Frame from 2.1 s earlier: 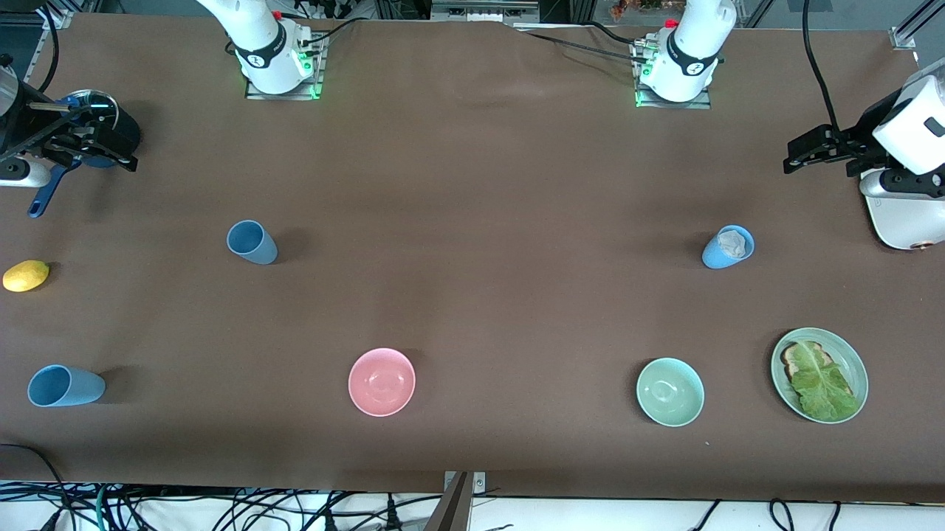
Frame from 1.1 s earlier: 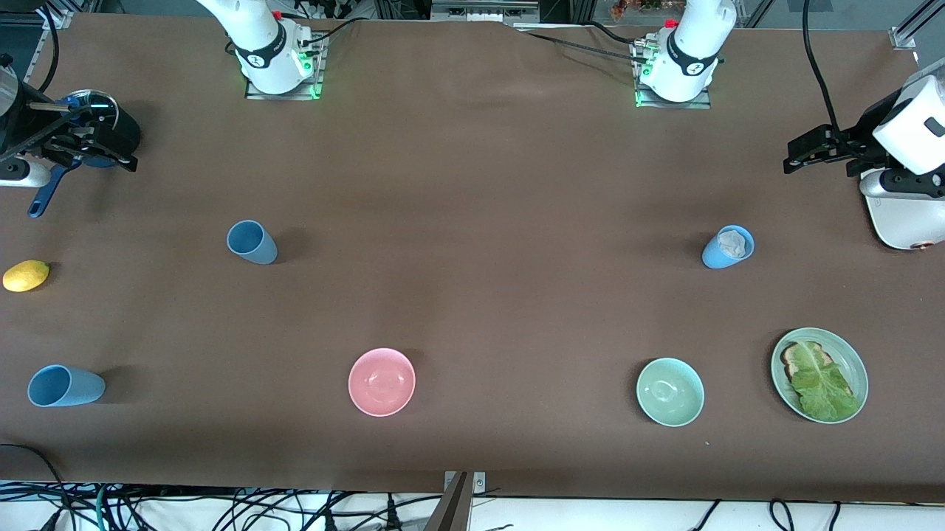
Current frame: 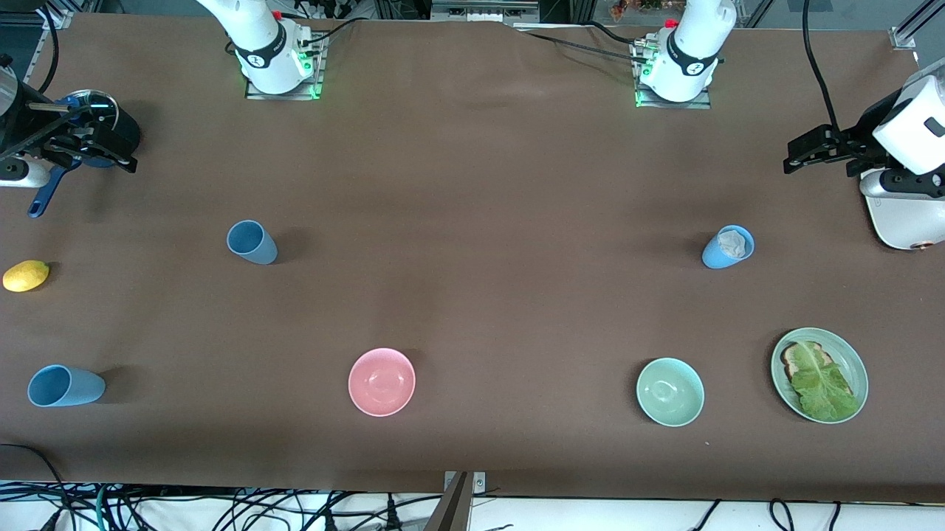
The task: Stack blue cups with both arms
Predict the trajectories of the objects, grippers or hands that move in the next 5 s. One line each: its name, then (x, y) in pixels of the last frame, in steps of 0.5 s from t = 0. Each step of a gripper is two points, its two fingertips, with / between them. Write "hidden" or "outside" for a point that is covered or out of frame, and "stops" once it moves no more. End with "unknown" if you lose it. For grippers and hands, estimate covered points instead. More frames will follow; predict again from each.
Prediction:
robot's left gripper: (786, 168)/(844, 171) (786, 168)/(844, 171) (786, 168)/(844, 171) (786, 169)/(844, 172) (761, 206)/(815, 209) (751, 225)/(803, 228) (763, 241)/(811, 242) (757, 231)/(800, 235) (748, 233)/(790, 236) (744, 238)/(786, 241) (737, 247)/(778, 249)

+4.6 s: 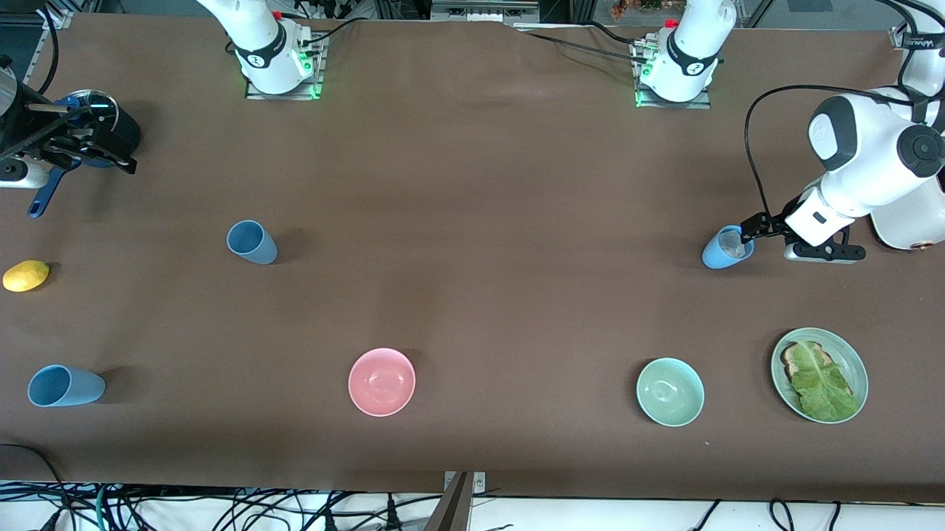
robot's left gripper: (743, 240)/(784, 243) (736, 247)/(776, 250) (730, 247)/(769, 251) (726, 246)/(764, 254) (728, 245)/(766, 253) (720, 243)/(756, 251) (725, 247)/(746, 251) (738, 251)/(740, 251) (746, 250)/(748, 250) (763, 250)/(765, 250) (751, 246)/(754, 246)

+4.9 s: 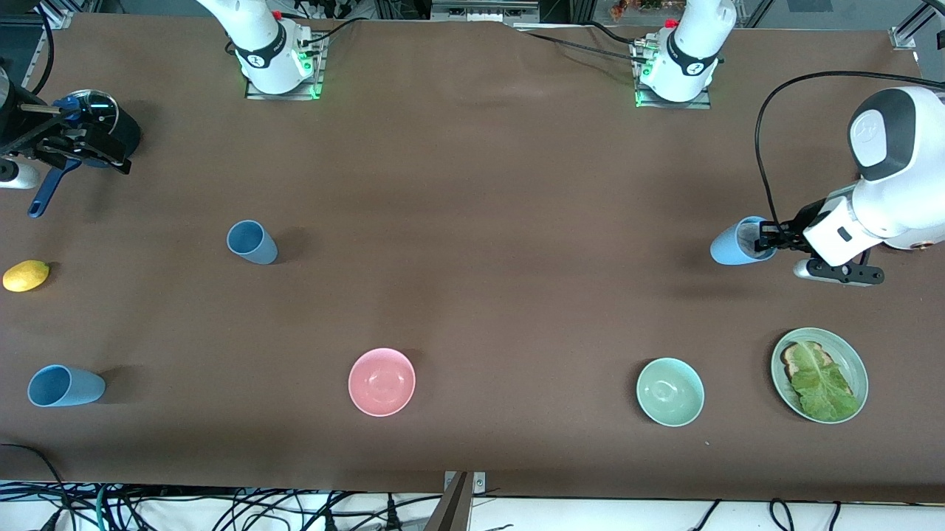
light blue cup: (743, 242) (705, 242) (631, 245) (580, 253) (528, 260) (478, 267) (462, 264) stops
robot's left gripper: (756, 247)/(758, 247) (717, 245)/(720, 245) (641, 246)/(644, 245) (569, 253)/(571, 252) (516, 260)/(518, 259) (491, 261)/(493, 260) (472, 257)/(474, 256) (467, 257)/(469, 255) (459, 266)/(478, 253) (451, 270)/(486, 251) (467, 245)/(507, 228)
robot's right gripper: (67, 164)/(126, 168) (67, 164)/(126, 168) (67, 164)/(126, 168) (67, 164)/(126, 168) (68, 164)/(126, 168) (68, 164)/(126, 168) (68, 164)/(126, 168) (68, 164)/(126, 168) (68, 164)/(127, 168) (73, 165)/(131, 169) (98, 170)/(154, 172)

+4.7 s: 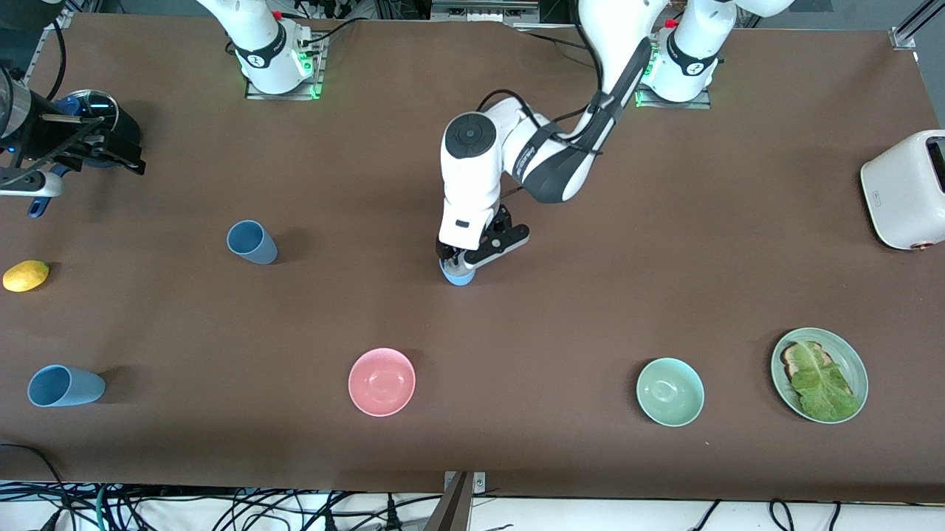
blue cup: (251, 242) (251, 242) (251, 242) (251, 242) (251, 242) (251, 242) (251, 242) (252, 241) (260, 237) (272, 229) (326, 229)
robot's left gripper: (454, 259)/(491, 241) (497, 245)/(541, 230) (572, 257)/(623, 248) (645, 251)/(701, 248) (744, 250)/(807, 249) (781, 242)/(845, 252) (789, 233)/(853, 244) (797, 232)/(861, 242) (832, 227)/(898, 226) (846, 223)/(911, 223) (850, 203)/(917, 204)
robot's right gripper: (83, 166)/(140, 169) (106, 175)/(161, 177) (109, 175)/(164, 177) (113, 176)/(167, 177) (168, 219)/(216, 219) (205, 235)/(247, 234) (207, 236)/(248, 235) (228, 243)/(247, 242) (233, 246)/(235, 245) (219, 234)/(221, 234) (310, 219)/(312, 220)

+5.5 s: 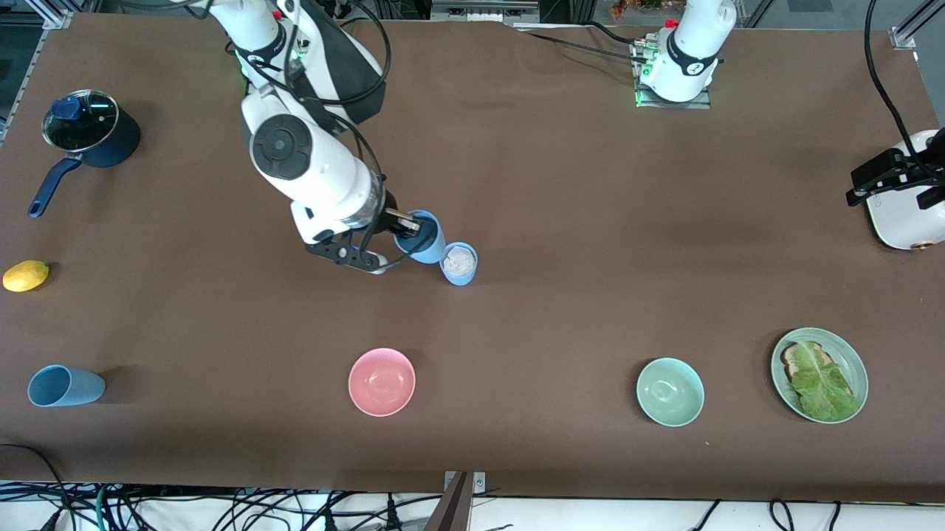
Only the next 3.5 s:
blue cup: (419, 236) (444, 245) (457, 253) stops
robot's left gripper: (850, 201)/(915, 204) (847, 200)/(912, 204) (846, 200)/(911, 204) (843, 201)/(908, 205) (840, 201)/(905, 205) (840, 201)/(904, 205) (837, 198)/(901, 202) (831, 195)/(895, 201)
robot's right gripper: (401, 233)/(404, 233) (430, 243)/(432, 244) (438, 247)/(440, 248) (414, 250)/(439, 258) (291, 234)/(342, 246) (157, 203)/(214, 215) (95, 192)/(146, 201) (100, 174)/(154, 181)

